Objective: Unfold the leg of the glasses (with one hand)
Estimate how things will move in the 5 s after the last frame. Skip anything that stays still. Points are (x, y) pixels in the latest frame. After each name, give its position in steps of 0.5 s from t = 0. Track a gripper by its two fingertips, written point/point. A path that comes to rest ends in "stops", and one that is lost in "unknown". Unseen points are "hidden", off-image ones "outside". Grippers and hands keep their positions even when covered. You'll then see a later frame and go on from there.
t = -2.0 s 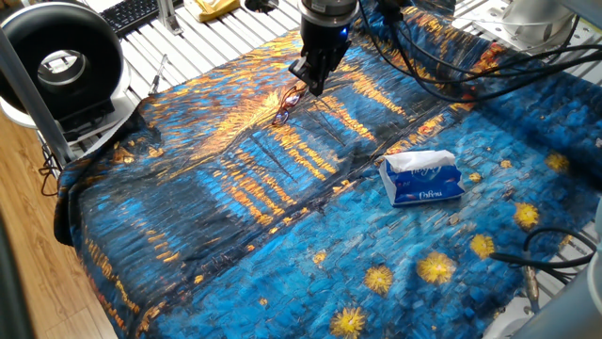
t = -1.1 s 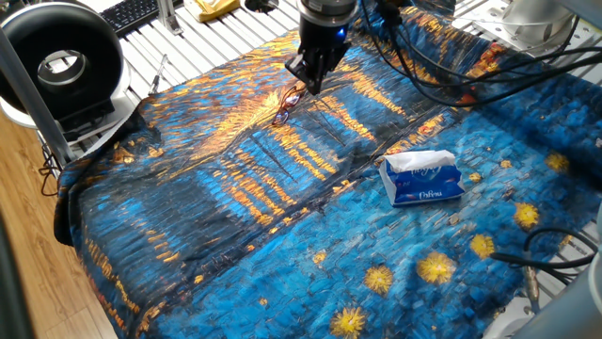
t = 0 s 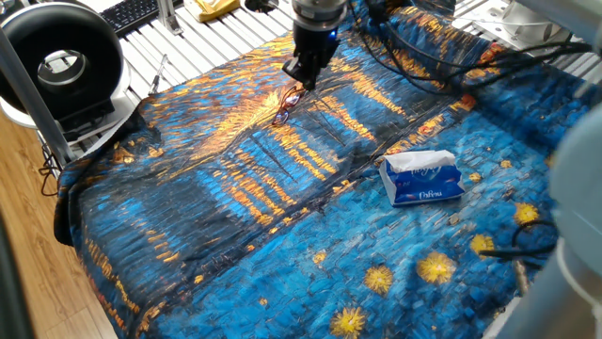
gripper: (306, 87)/(306, 87) (293, 82)/(293, 82) (285, 82)/(285, 82) (279, 86)/(280, 83) (279, 90)/(282, 82) (278, 93)/(282, 85) (276, 93)/(282, 85) (278, 94)/(284, 85) (277, 96)/(279, 85) (275, 97)/(271, 83) (280, 95)/(273, 81)

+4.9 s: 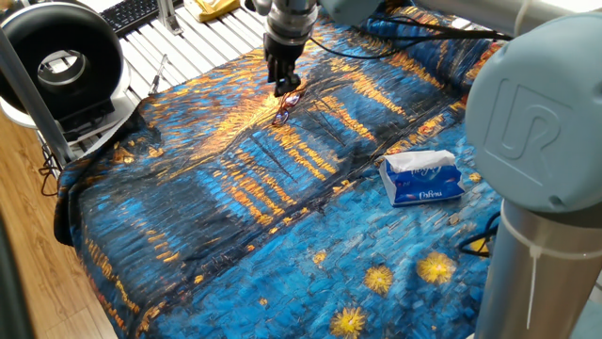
gripper: (278, 96)/(272, 81) (288, 97)/(279, 84) (293, 103)/(283, 90) (294, 105)/(284, 92) (292, 104)/(281, 92) (293, 105)/(280, 89) (297, 101)/(283, 85) (291, 99)/(279, 84) (285, 102)/(273, 87) (281, 100)/(274, 91) (279, 96)/(278, 93)

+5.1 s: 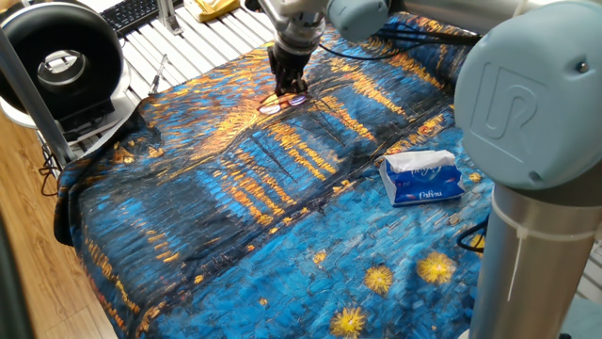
red-framed glasses: (283, 102) (288, 98) (294, 90) (303, 84) (312, 76) (315, 69) (304, 68) (281, 69) (272, 72) (269, 74) (267, 76)
gripper: (279, 94)/(279, 94) (286, 88)/(286, 88) (292, 79)/(291, 79) (297, 70)/(297, 70) (300, 57)/(300, 57) (298, 48)/(298, 47) (287, 46)/(287, 46) (266, 46)/(266, 45) (261, 48)/(261, 47) (259, 50)/(259, 50) (259, 53)/(259, 52)

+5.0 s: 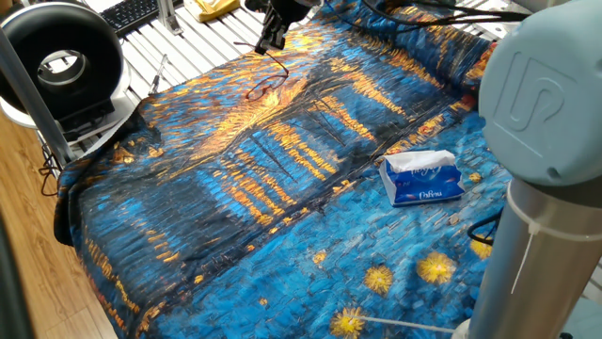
red-framed glasses: (267, 76) (269, 79) (273, 81) (275, 82) (277, 84) (287, 90) stops
gripper: (259, 52)/(259, 52) (263, 55)/(263, 54) (269, 58)/(269, 57) (273, 61)/(273, 60) (277, 65)/(277, 64) (286, 70)/(286, 63) (292, 75)/(292, 62) (304, 75)/(304, 64) (302, 66)/(302, 64) (288, 58)/(288, 57) (274, 52)/(274, 52)

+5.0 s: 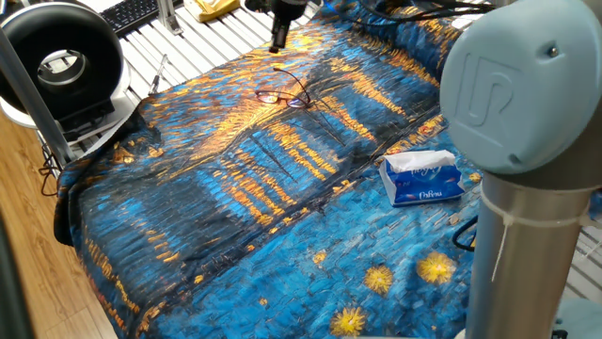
gripper: (273, 52)/(273, 52) (255, 56)/(255, 55) (251, 63)/(252, 63) (262, 73)/(262, 73) (275, 78)/(275, 78) (288, 77)/(288, 77) (294, 75)/(295, 75) (285, 72)/(285, 71) (274, 72)/(278, 62) (270, 75)/(274, 62) (269, 83)/(272, 71)

